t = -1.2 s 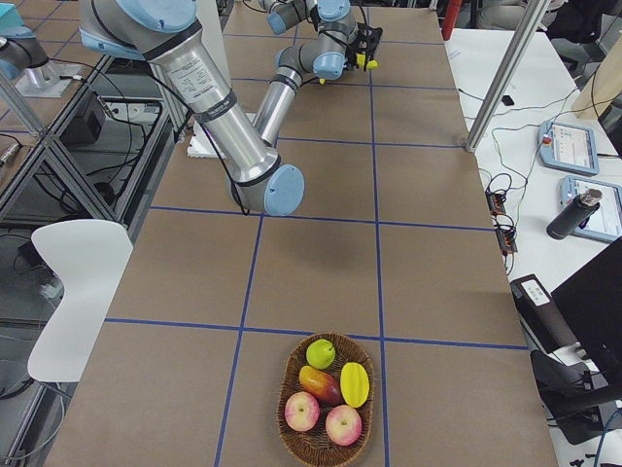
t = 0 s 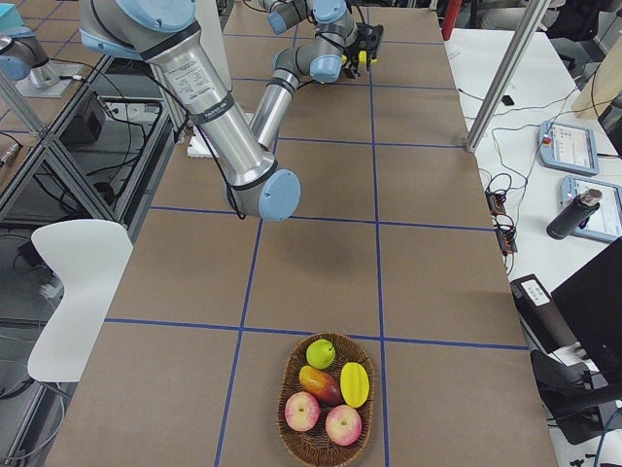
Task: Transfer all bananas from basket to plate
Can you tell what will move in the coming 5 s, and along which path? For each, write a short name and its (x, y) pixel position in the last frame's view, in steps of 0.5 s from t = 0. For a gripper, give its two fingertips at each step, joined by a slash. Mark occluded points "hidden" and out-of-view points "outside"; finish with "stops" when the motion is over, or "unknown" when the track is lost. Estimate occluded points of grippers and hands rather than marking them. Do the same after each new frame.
yellow banana: (362, 57) (353, 55) (345, 52) (341, 45) (349, 28) (348, 32) (347, 37) (346, 41) (339, 46) stops
robot's left gripper: (341, 64)/(339, 60) (338, 61)/(337, 57) (336, 59)/(335, 56) (341, 38)/(340, 37) (345, 29)/(342, 30) (348, 27)/(343, 31) (349, 31)/(343, 36) (344, 41)/(337, 45) (344, 42)/(331, 49) (345, 39)/(329, 48) (348, 23)/(336, 31)
robot's right gripper: (366, 49)/(359, 76) (380, 82)/(375, 107) (400, 128)/(398, 153) (401, 173)/(405, 200) (396, 226)/(406, 256) (387, 261)/(401, 292) (385, 266)/(399, 297) (385, 266)/(399, 298) (385, 267)/(399, 298) (385, 267)/(398, 299) (382, 275)/(395, 307)

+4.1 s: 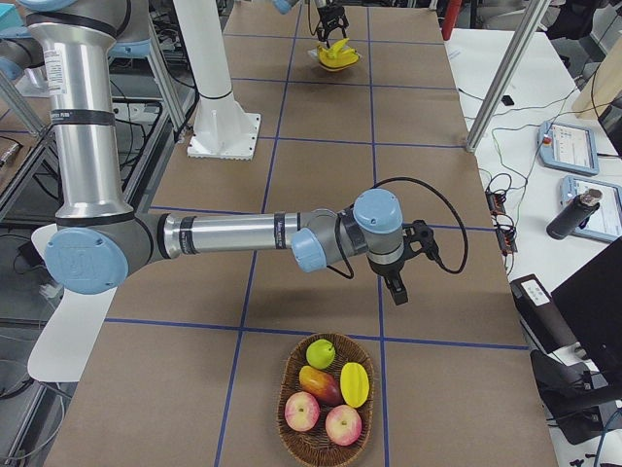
robot's left gripper: (344, 41)/(330, 49) (345, 37)/(330, 47) (348, 15)/(337, 24) outside outside outside outside outside stops
robot's right gripper: (385, 267)/(398, 298) (384, 268)/(398, 299) (382, 279)/(394, 311) (378, 299)/(388, 334) (371, 314)/(381, 352) (359, 333)/(367, 372) (351, 338)/(357, 376) (356, 322)/(360, 359) stops

